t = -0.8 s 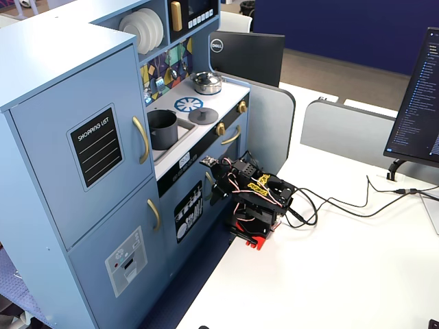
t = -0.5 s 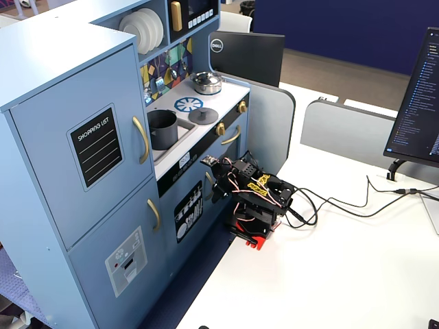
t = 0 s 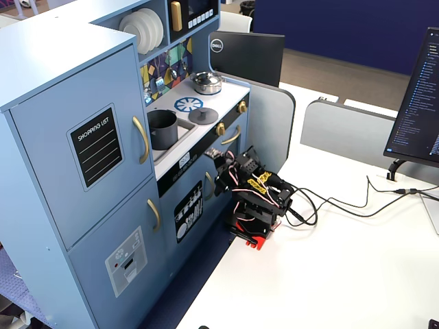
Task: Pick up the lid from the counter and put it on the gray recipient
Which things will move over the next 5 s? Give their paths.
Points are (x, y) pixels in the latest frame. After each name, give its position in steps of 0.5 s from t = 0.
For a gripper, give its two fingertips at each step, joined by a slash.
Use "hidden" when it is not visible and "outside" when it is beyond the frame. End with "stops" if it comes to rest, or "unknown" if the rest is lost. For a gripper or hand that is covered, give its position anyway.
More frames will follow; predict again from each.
gray round lid: (203, 116) (203, 116) (203, 116) (203, 116) (203, 116) (203, 116) (200, 115) (184, 111) (169, 107) (162, 109) (161, 116)
black robot gripper: (215, 196)/(218, 195) (217, 149)/(220, 148) (207, 127)/(210, 126) (201, 118)/(206, 115) (197, 117)/(204, 114) (196, 116)/(203, 112) (194, 114)/(199, 111) (179, 109)/(183, 106) (163, 105)/(167, 102) (155, 108)/(159, 105) (153, 115)/(158, 111)

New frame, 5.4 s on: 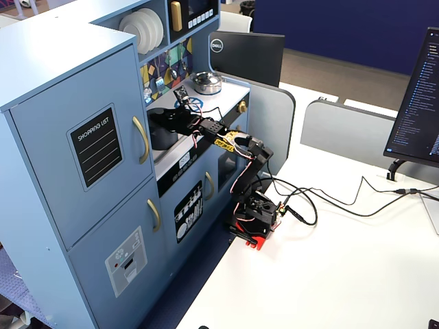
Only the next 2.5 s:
black robot gripper: (152, 117)/(160, 111) (171, 143)/(177, 138) (190, 169)/(195, 165) (206, 191)/(209, 188) (209, 198)/(211, 195) (211, 204)/(213, 202)

